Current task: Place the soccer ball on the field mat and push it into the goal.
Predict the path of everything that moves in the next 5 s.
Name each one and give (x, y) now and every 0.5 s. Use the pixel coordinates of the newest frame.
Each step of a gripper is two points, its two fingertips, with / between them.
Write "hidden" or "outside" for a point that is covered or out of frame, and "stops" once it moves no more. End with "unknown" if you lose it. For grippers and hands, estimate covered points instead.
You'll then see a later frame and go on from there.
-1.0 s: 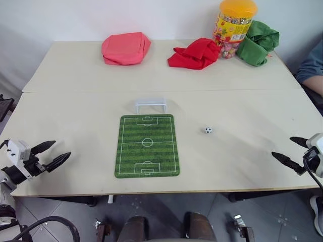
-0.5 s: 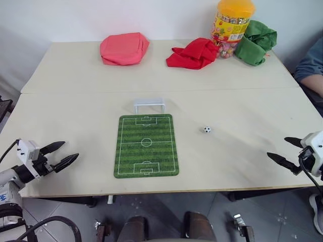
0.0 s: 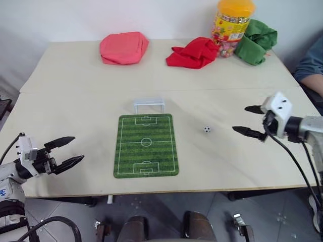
small soccer ball: (207, 130) (206, 129) (198, 128) (184, 125) (148, 162) (143, 166) (142, 167) (143, 166) (144, 165) (145, 165) (144, 152)
left gripper: (76, 137)/(85, 156) (78, 141)/(86, 160) (79, 144)/(87, 164) (83, 145)/(90, 165) (92, 151)/(97, 173) (93, 154)/(97, 176) (93, 154)/(97, 176) (93, 150)/(98, 173) (94, 147)/(99, 169) (93, 142)/(99, 164) (93, 142)/(98, 164)
right gripper: (244, 109)/(232, 128) (209, 117)/(203, 133) (194, 121)/(191, 134) (179, 121)/(178, 130) (142, 159)/(144, 168) (137, 163)/(140, 173) (135, 161)/(139, 177) (137, 163)/(140, 174) (139, 164)/(140, 171) (143, 167)/(142, 169) (144, 153)/(144, 156)

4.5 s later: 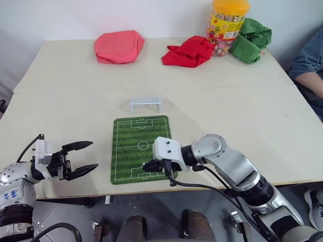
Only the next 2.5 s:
small soccer ball: (145, 165) (144, 152) (143, 139) (140, 116) (138, 107) (134, 103)
left gripper: (93, 142)/(99, 164) (93, 142)/(98, 164) (92, 142)/(97, 164) (91, 139)/(97, 160) (87, 136)/(95, 155) (83, 135)/(91, 152)
right gripper: (143, 167)/(142, 169) (144, 153)/(144, 156) (145, 140)/(145, 142) (158, 119)/(157, 121) (188, 135)/(187, 137) (209, 140)/(209, 144)

